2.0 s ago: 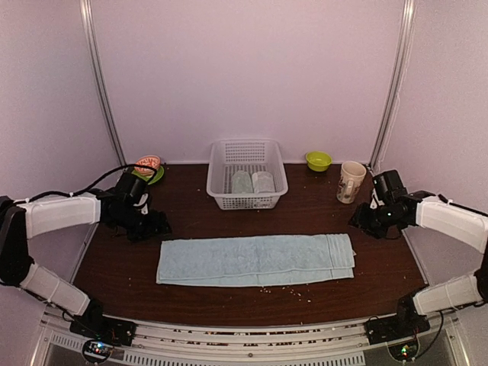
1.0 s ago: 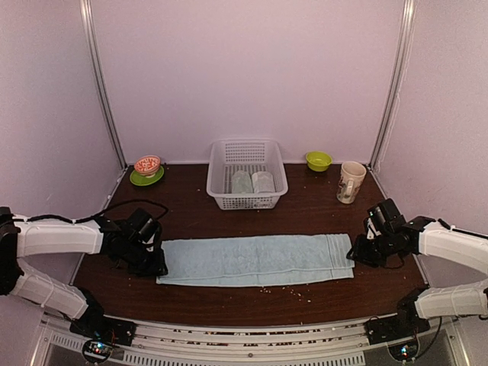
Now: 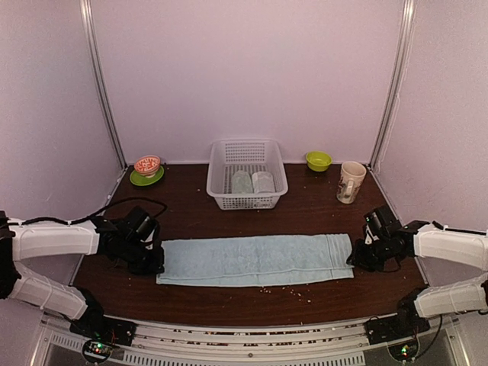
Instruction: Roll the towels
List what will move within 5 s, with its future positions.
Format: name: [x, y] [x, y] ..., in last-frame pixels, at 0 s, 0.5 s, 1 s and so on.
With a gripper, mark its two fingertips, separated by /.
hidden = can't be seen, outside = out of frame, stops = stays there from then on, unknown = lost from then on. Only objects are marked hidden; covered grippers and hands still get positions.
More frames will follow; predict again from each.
light blue towel: [255, 261] [254, 262] [252, 263] [249, 267] [249, 269] [249, 271] [249, 272] [250, 274] [250, 270] [251, 258] [251, 257]
robot's left gripper: [162, 270]/[162, 270] [160, 262]/[160, 262] [154, 261]/[154, 261] [152, 261]/[152, 261] [147, 256]/[147, 256] [147, 258]/[147, 258] [141, 261]/[148, 260] [138, 244]/[157, 242] [181, 258]/[185, 258] [181, 257]/[185, 257] [176, 254]/[179, 254]
robot's right gripper: [347, 262]/[354, 264] [352, 259]/[352, 259] [351, 261]/[351, 261] [346, 278]/[346, 278] [351, 269]/[351, 269] [350, 282]/[350, 282] [351, 294]/[353, 295] [343, 266]/[354, 270] [319, 267]/[326, 269] [309, 232]/[319, 235] [321, 236]/[331, 238]

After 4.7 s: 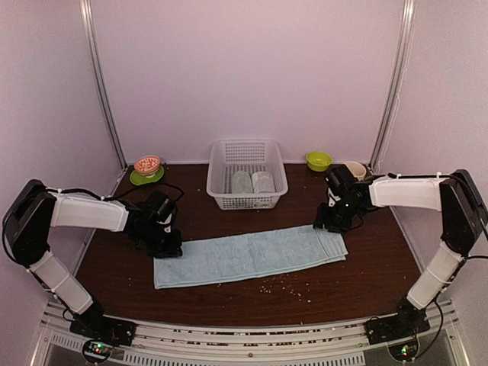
light blue towel: [251, 257] [251, 257] [250, 257] [248, 256] [246, 255] [252, 257] [257, 259] [262, 260] [262, 260] [262, 260] [258, 259]
robot's left gripper: [177, 254]/[181, 254] [175, 254]/[178, 254] [167, 248]/[180, 247] [168, 245]/[182, 244] [170, 242]/[183, 240] [172, 242]/[184, 241] [179, 248]/[190, 247] [180, 248]/[191, 247] [182, 246]/[193, 245] [182, 245]/[193, 245] [183, 242]/[194, 241]
robot's right gripper: [315, 226]/[328, 229] [324, 243]/[334, 246] [332, 235]/[349, 241] [335, 250]/[348, 256] [337, 254]/[337, 254] [351, 252]/[351, 252] [361, 240]/[361, 240] [357, 267]/[357, 267] [358, 262]/[371, 266] [353, 264]/[365, 271] [346, 264]/[346, 264]

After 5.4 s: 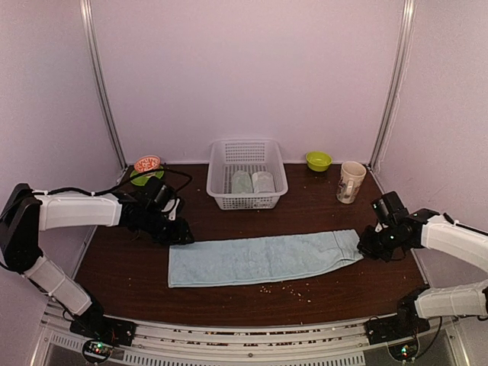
light blue towel: [263, 259] [273, 256] [263, 256] [252, 256] [239, 259] [232, 259] [230, 260] [228, 260] stops
robot's left gripper: [184, 242]/[194, 241] [188, 247]/[198, 247] [195, 250]/[204, 250] [187, 254]/[196, 253] [171, 255]/[180, 254] [166, 256]/[176, 255] [162, 257]/[171, 255] [161, 259]/[170, 257] [160, 261]/[169, 259] [158, 261]/[168, 260] [170, 249]/[181, 247]
robot's right gripper: [361, 251]/[362, 251] [368, 233]/[368, 233] [343, 227]/[343, 227] [290, 226]/[290, 226] [240, 233]/[240, 233] [220, 240]/[220, 240] [204, 240]/[204, 240] [198, 254]/[198, 254] [191, 260]/[191, 260] [176, 268]/[191, 263] [246, 230]/[258, 229]

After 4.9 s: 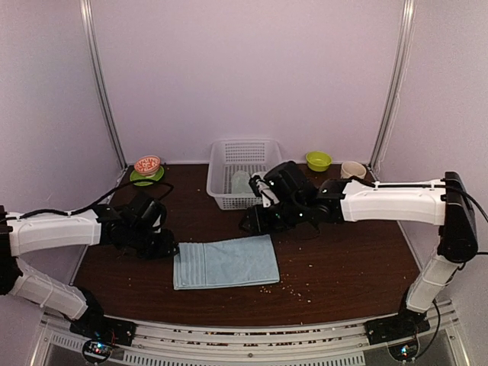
light blue towel: [226, 263] [226, 263] [225, 263] [224, 263] [224, 263] [224, 263] [239, 264] [258, 266] [275, 267] [270, 267] [263, 268]
robot's left gripper: [167, 253]/[178, 251] [188, 250]/[193, 250] [183, 257]/[183, 257] [176, 254]/[176, 254] [166, 239]/[170, 239] [189, 253]/[189, 253] [187, 260]/[187, 260] [212, 269]/[212, 269] [231, 261]/[234, 262] [237, 268]/[237, 268] [234, 268]/[234, 268]
robot's right gripper: [239, 228]/[252, 227] [245, 248]/[255, 247] [254, 266]/[263, 265] [257, 249]/[272, 248] [275, 247]/[290, 249] [272, 257]/[279, 258] [268, 259]/[270, 260] [300, 252]/[300, 252] [320, 253]/[320, 253] [301, 246]/[302, 246] [284, 259]/[284, 259]

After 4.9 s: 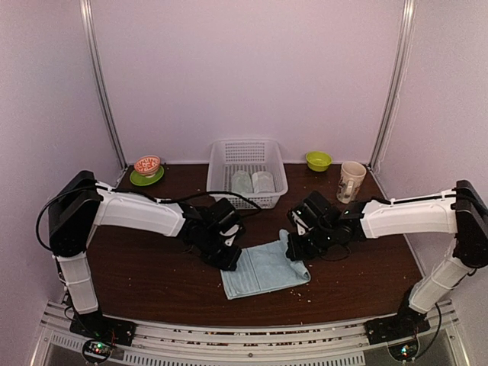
light blue towel: [265, 268] [258, 268] [256, 269] [255, 269] [255, 269] [255, 269] [255, 269] [259, 267] [273, 261] [271, 263] [265, 266]
robot's left gripper: [234, 269]/[235, 269] [240, 259]/[240, 259] [269, 238]/[269, 238] [270, 248]/[270, 248] [267, 245]/[267, 245] [268, 246]/[268, 246] [268, 246]/[268, 246] [267, 247]/[267, 247] [256, 242]/[260, 242] [250, 254]/[252, 253] [246, 260]/[247, 260]
robot's right gripper: [288, 256]/[288, 256] [274, 260]/[275, 260] [272, 266]/[272, 266] [270, 266]/[271, 266] [274, 265]/[278, 264] [274, 279]/[285, 277] [290, 265]/[304, 269] [286, 269]/[287, 270] [302, 253]/[304, 253] [293, 254]/[295, 253] [281, 259]/[282, 258]

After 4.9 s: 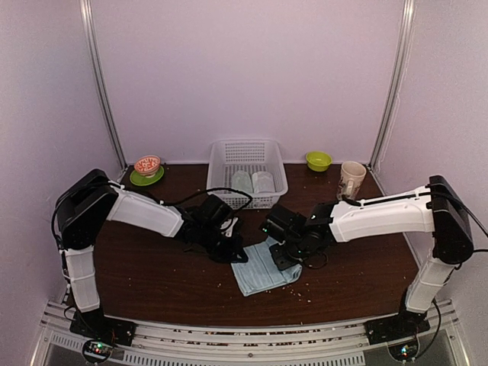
light blue towel: [266, 266] [262, 266] [260, 267] [258, 268] [256, 268] [258, 266] [258, 265] [258, 265] [257, 264] [255, 261] [250, 263]
robot's left gripper: [246, 260]/[247, 260] [246, 261]/[247, 261] [246, 261]/[246, 261] [238, 255]/[238, 255] [253, 251]/[254, 251] [254, 253]/[254, 253] [254, 253]/[254, 253] [253, 253]/[253, 253] [251, 252]/[251, 252] [234, 255]/[239, 254] [226, 259]/[230, 258]
robot's right gripper: [283, 258]/[284, 258] [271, 260]/[273, 260] [256, 272]/[265, 268] [250, 277]/[262, 272] [249, 276]/[262, 271] [255, 271]/[269, 265] [263, 280]/[270, 278] [277, 259]/[291, 261] [274, 265]/[275, 265] [270, 256]/[270, 256] [261, 259]/[262, 259]

